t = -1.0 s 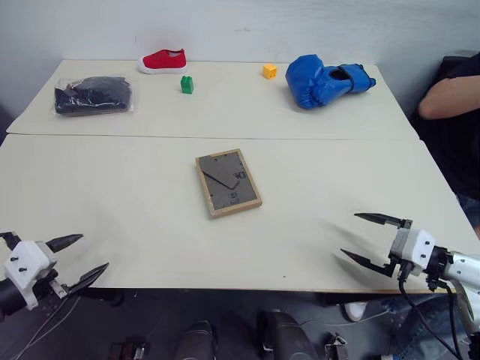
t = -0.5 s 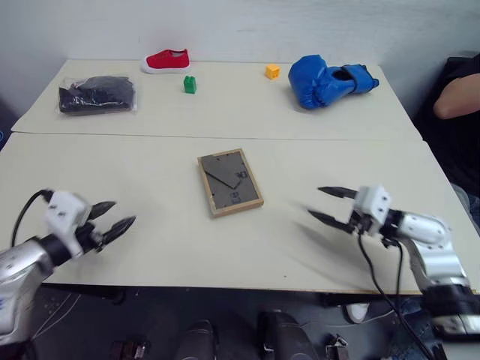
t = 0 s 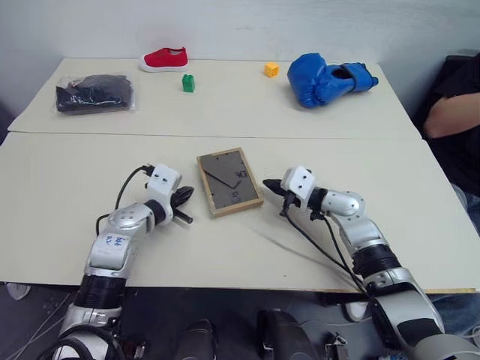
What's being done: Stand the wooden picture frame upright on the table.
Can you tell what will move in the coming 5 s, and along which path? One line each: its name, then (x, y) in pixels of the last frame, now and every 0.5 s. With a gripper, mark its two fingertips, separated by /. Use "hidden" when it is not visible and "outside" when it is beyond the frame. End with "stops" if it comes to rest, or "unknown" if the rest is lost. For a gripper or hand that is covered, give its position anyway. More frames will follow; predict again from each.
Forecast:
wooden picture frame: (229, 183) (227, 198) (227, 198) (227, 198) (233, 197) (239, 192) (241, 193) (240, 196) (242, 197) (242, 191) (239, 191)
left gripper: (193, 188)/(192, 191) (199, 202)/(198, 205) (187, 220)/(185, 223) (211, 206)/(199, 214) (221, 204)/(209, 213) (230, 206)/(222, 210) (229, 212)/(222, 216) (224, 221)/(218, 226) (225, 223)/(221, 228) (226, 216)/(221, 222) (223, 212)/(217, 217)
right gripper: (263, 181)/(263, 183) (252, 214)/(252, 217) (273, 212)/(273, 214) (258, 211)/(258, 212) (257, 214)/(257, 216) (264, 216)/(264, 218) (256, 194)/(255, 210) (241, 155)/(237, 196) (223, 155)/(220, 199) (252, 165)/(246, 218) (267, 145)/(262, 188)

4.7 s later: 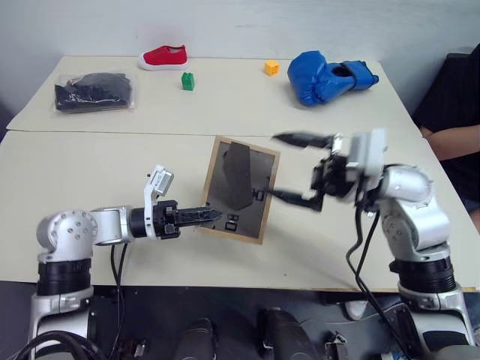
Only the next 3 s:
wooden picture frame: (239, 189) (240, 192) (240, 194) (254, 175) (275, 143) (275, 153) (276, 161)
left gripper: (223, 214)/(217, 219) (222, 210)/(217, 216) (222, 206)/(217, 212) (206, 196)/(205, 210) (174, 181)/(186, 206) (176, 177)/(190, 208) (170, 184)/(184, 215)
right gripper: (271, 137)/(264, 191) (263, 150)/(260, 187) (255, 164)/(256, 184) (260, 166)/(260, 177) (271, 168)/(266, 174) (271, 178)/(264, 184) (286, 190)/(277, 206)

